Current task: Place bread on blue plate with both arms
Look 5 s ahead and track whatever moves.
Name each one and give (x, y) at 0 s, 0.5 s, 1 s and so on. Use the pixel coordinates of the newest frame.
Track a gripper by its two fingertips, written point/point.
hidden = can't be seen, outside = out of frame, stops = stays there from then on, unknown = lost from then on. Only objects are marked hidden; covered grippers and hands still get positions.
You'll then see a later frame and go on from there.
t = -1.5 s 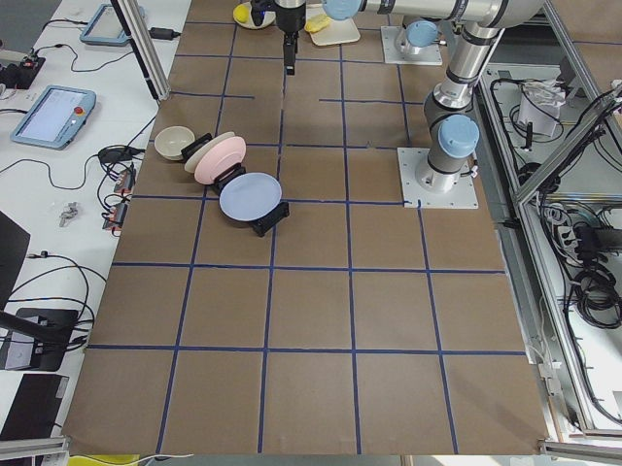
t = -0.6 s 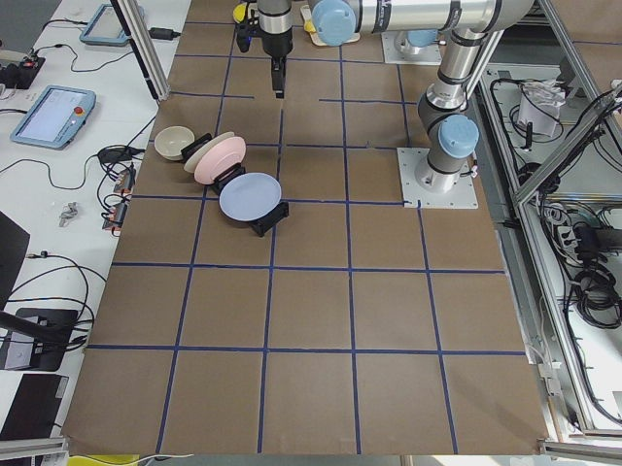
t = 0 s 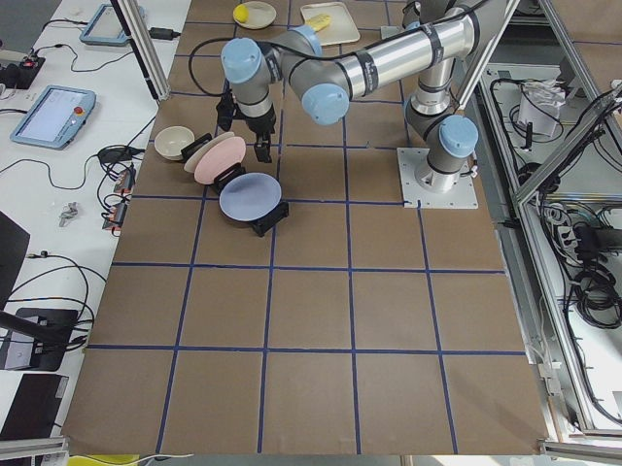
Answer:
yellow bread: (317, 23) (317, 23) (317, 23) (317, 23) (317, 23) (317, 23) (317, 23) (317, 21) (316, 13) (316, 9) hidden
robot's left gripper: (269, 160)/(272, 134) (254, 205)/(258, 176) (244, 225)/(247, 197) (246, 229)/(248, 202) (248, 229)/(250, 203) (251, 226)/(252, 206) (249, 216)/(250, 210) (247, 213)/(248, 208) (250, 208)/(250, 204) (258, 198)/(258, 194) (272, 172)/(273, 168)
robot's right gripper: outside outside outside outside (324, 7)/outside (325, 13)/(315, 5) (330, 20)/(320, 13) (329, 24)/(321, 20) (326, 14)/(324, 12) (328, 3)/(326, 1) outside

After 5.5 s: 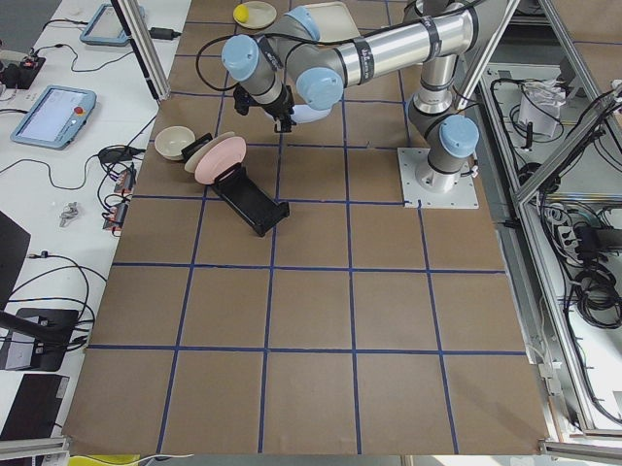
blue plate: (306, 107) hidden hidden hidden hidden (289, 90) stops
yellow bread: hidden hidden hidden hidden hidden (313, 1) (300, 31) (283, 71) (283, 83) (288, 89) (291, 92)
robot's left gripper: (294, 126)/(295, 122) (303, 102)/(304, 98) (293, 95)/(293, 92) (289, 94)/(289, 90) (289, 96)/(289, 93) (283, 106)/(283, 88) (290, 102)/(290, 82) (302, 90)/(303, 73) (313, 89)/(314, 72) stops
robot's right gripper: outside outside outside outside outside outside (319, 21)/(318, 16) (297, 75)/(295, 70) (294, 85)/(292, 77) (294, 84)/(289, 69) (289, 58)/(285, 45)

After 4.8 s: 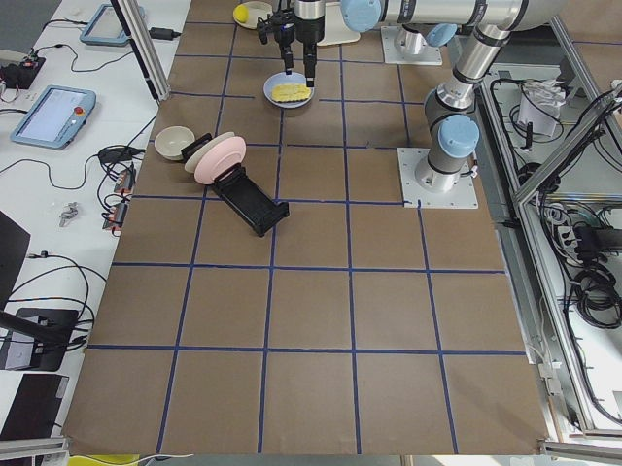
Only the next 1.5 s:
robot's right gripper: (290, 71)/(285, 57) (292, 25)/(287, 12) outside outside

